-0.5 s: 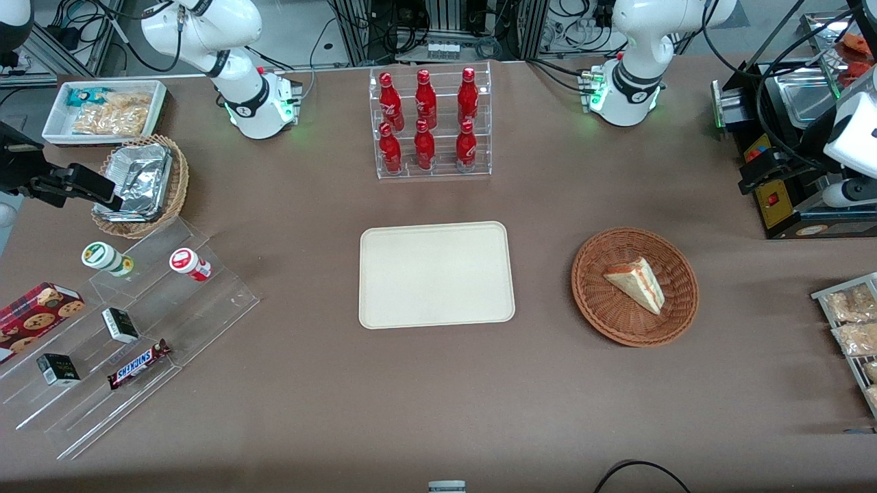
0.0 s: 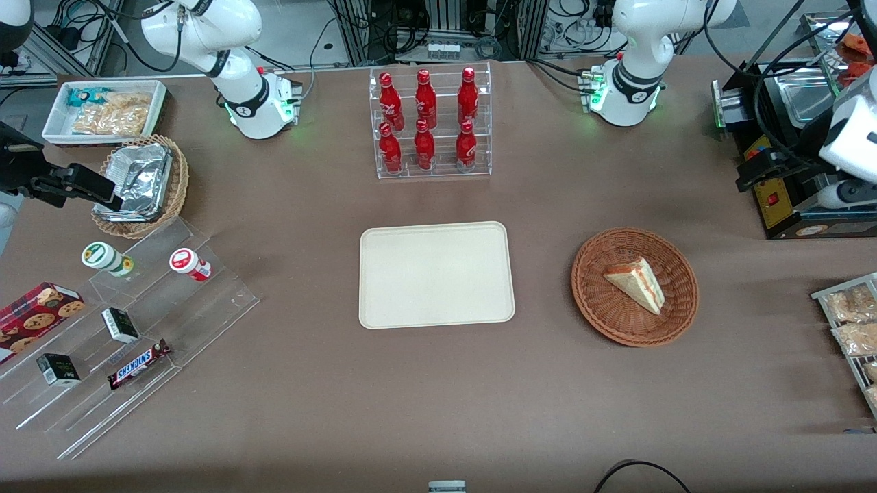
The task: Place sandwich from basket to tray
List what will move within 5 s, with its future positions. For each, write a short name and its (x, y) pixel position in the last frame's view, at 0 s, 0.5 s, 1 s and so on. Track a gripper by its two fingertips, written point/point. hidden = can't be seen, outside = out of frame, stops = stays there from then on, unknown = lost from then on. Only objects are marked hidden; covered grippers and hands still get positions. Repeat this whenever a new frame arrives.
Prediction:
triangular sandwich: (637, 282) (637, 282) (637, 282) (637, 282) (637, 282) (637, 282) (655, 274) (561, 266) (517, 266) (475, 267) (440, 267)
gripper: (742, 186)/(796, 177) (692, 239)/(735, 224) (646, 269)/(673, 244) (637, 282)/(657, 254) (628, 283)/(648, 256) (630, 279)/(639, 267) (651, 264)/(655, 260) (554, 240)/(560, 237) (458, 239)/(464, 238) (438, 247)/(443, 246) (427, 253)/(447, 250)

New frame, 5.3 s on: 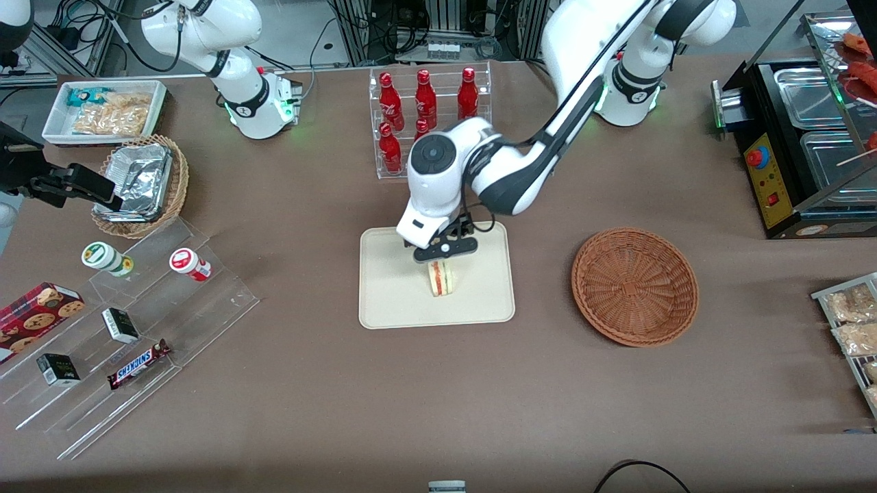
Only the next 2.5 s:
gripper: (422, 250)/(457, 242) (509, 241)/(551, 219) (650, 220)/(696, 194) (721, 183)/(773, 159) (759, 150)/(814, 137) (762, 149)/(818, 139)

